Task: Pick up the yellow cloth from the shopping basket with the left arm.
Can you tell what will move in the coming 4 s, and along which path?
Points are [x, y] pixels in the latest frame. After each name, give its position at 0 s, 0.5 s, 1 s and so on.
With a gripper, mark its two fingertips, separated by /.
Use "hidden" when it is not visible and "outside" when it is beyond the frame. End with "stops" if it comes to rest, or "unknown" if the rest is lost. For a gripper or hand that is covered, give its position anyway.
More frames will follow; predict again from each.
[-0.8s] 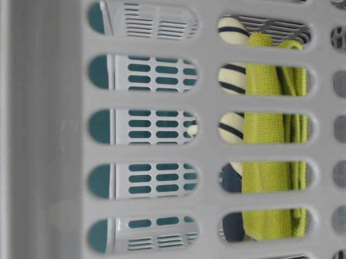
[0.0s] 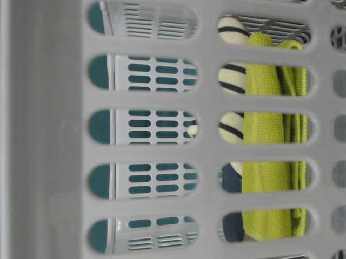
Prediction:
yellow cloth: [274, 137] [274, 138] [275, 139] [275, 143] [160, 150] [70, 156] hidden hidden [81, 224]
robot gripper: outside outside [284, 145]/[254, 141] [303, 151]/[297, 147] outside outside outside outside outside

